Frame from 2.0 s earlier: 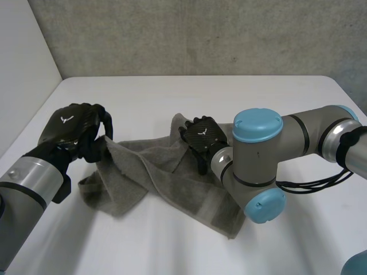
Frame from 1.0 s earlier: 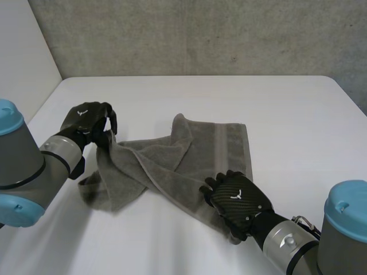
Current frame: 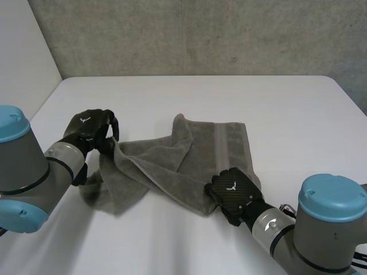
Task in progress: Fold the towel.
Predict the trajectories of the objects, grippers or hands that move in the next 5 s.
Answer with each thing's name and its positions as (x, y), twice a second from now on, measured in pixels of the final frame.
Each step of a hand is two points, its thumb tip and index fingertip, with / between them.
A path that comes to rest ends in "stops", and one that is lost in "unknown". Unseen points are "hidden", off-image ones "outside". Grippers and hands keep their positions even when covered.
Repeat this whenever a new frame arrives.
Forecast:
grey towel: (174, 168) (178, 172) (177, 173) (177, 173) (177, 173) (177, 172) (176, 170) (177, 171) (175, 169) (179, 112) (189, 129)
left robot hand: (112, 144)/(116, 140) (114, 143)/(120, 139) (119, 150)/(124, 146) (120, 153)/(126, 150) (120, 155)/(126, 152) (120, 156)/(126, 152) (120, 156)/(126, 152) (121, 156)/(127, 153) (120, 149)/(126, 146) (115, 96)/(120, 89) (146, 157)/(164, 128)
right robot hand: (225, 213)/(208, 191) (238, 170)/(222, 150) (250, 216)/(223, 175) (254, 236)/(221, 186) (253, 243)/(219, 195) (247, 238)/(219, 193) (242, 210)/(224, 180) (238, 204)/(222, 182) (237, 191)/(222, 171) (243, 113)/(231, 95) (265, 118)/(253, 102)

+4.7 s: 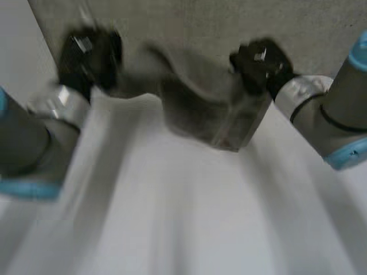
grey towel: (181, 89) (194, 156) (197, 163) (197, 163) (197, 163) (197, 160) (197, 155) (195, 141) (184, 93) (173, 45) (188, 134)
left robot hand: (112, 74)/(118, 66) (169, 212)/(194, 170) (143, 164)/(159, 125) (146, 167)/(166, 139) (157, 169)/(178, 145) (152, 159)/(170, 140) (139, 136)/(152, 123) (129, 119)/(138, 109) outside outside (93, 135)/(95, 128)
right robot hand: (245, 81)/(234, 64) (278, 143)/(266, 128) (290, 155)/(280, 141) (286, 160)/(276, 147) (283, 163)/(273, 150) (285, 155)/(275, 142) (288, 141)/(278, 128) (290, 119)/(280, 107) (285, 69)/(276, 59) (279, 19)/(272, 11) (268, 146)/(254, 134)

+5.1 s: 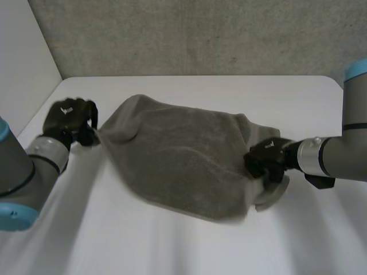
grey towel: (192, 159) (191, 160) (188, 160) (189, 160) (189, 160) (189, 158) (181, 151) (178, 161) (181, 171) (180, 167) (180, 167)
left robot hand: (93, 135)/(95, 128) (99, 137)/(102, 129) (85, 120)/(89, 116) (85, 122)/(90, 118) (85, 123)/(90, 119) (85, 124)/(90, 120) (53, 113)/(58, 107) (52, 124)/(57, 118) (81, 147)/(86, 126) (89, 147)/(95, 102) (86, 148)/(95, 95)
right robot hand: (265, 180)/(250, 167) (277, 200)/(244, 157) (276, 239)/(240, 188) (268, 230)/(244, 200) (263, 224)/(246, 204) (266, 216)/(252, 198) (291, 170)/(282, 158) (294, 148)/(286, 139) (279, 155)/(266, 134) (286, 136)/(266, 91) (301, 142)/(283, 102)

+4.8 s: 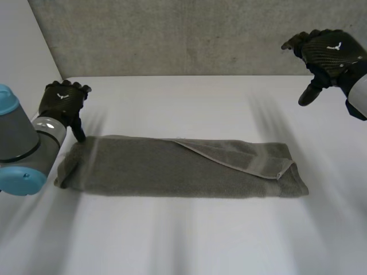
grey towel: (180, 167) (179, 167) (177, 165) (180, 166) (180, 167) (180, 167) (181, 166) (240, 172) (214, 173) (192, 178) (192, 178)
left robot hand: (82, 140)/(90, 89) (91, 157)/(102, 102) (94, 161)/(105, 107) (94, 163)/(105, 110) (95, 166)/(108, 112) (99, 164)/(112, 110) (100, 164)/(112, 109) (98, 162)/(110, 105) (100, 162)/(112, 104) (111, 162)/(125, 101) (135, 176)/(154, 115)
right robot hand: (302, 103)/(283, 47) (299, 184)/(279, 157) (294, 192)/(270, 154) (297, 180)/(277, 144) (301, 195)/(282, 163) (299, 187)/(285, 170) (294, 183)/(286, 171) (366, 166)/(358, 148) (247, 146)/(235, 131) (169, 195)/(147, 171) (241, 191)/(213, 153)

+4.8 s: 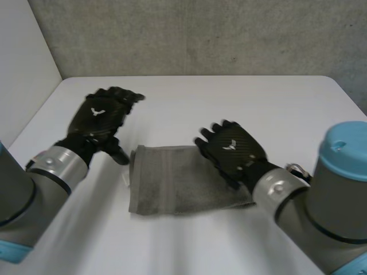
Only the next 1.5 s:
grey towel: (192, 178) (192, 178) (186, 182) (180, 185)
left robot hand: (126, 162)/(143, 97) (149, 198)/(169, 142) (128, 172)/(139, 111) (106, 146)/(109, 80)
right robot hand: (234, 187)/(197, 142) (252, 198)/(237, 171) (201, 202)/(187, 180) (151, 205)/(137, 190)

